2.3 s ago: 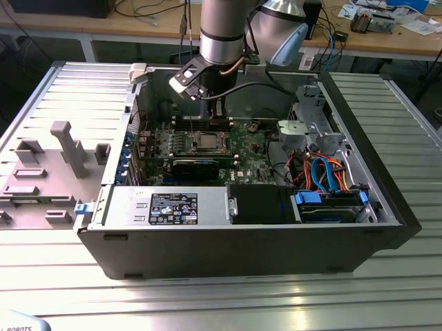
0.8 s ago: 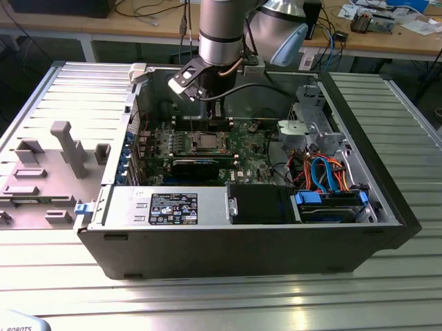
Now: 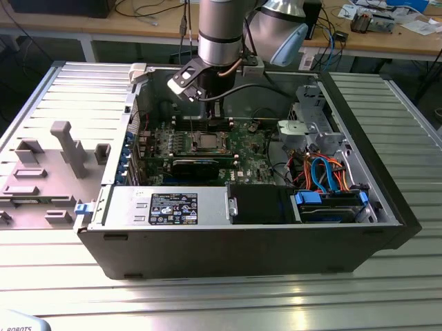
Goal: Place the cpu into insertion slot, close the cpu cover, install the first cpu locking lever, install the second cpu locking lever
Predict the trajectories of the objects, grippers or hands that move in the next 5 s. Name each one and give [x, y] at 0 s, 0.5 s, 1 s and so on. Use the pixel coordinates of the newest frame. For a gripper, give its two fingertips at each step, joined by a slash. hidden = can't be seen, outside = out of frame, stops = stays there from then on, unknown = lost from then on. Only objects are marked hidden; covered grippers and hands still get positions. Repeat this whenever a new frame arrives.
metal CPU socket cover: [218, 135] [218, 135] [218, 135] [217, 135] [217, 135] [216, 135] [215, 136] [212, 138] [210, 140] stops
gripper: [211, 131]/[211, 131] [211, 131]/[211, 131] [210, 132]/[210, 131] [210, 132]/[210, 132] [210, 132]/[210, 132] [209, 132]/[209, 132] [207, 133]/[207, 133] [205, 137]/[205, 137] [202, 140]/[202, 140] stops

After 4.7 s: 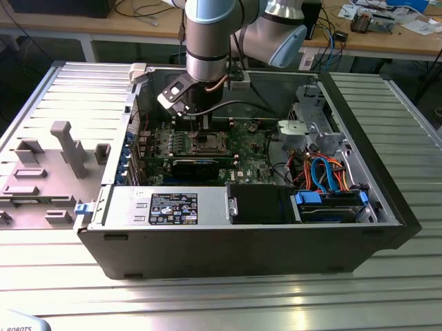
gripper: [202, 141]/[202, 141] [202, 142]/[202, 142] [204, 140]/[204, 140] [206, 138]/[206, 138] [206, 135]/[206, 135] [206, 134]/[206, 134] [206, 133]/[206, 132] [207, 130]/[207, 130] [207, 128]/[207, 127] [207, 124]/[207, 124] [207, 121]/[207, 121]

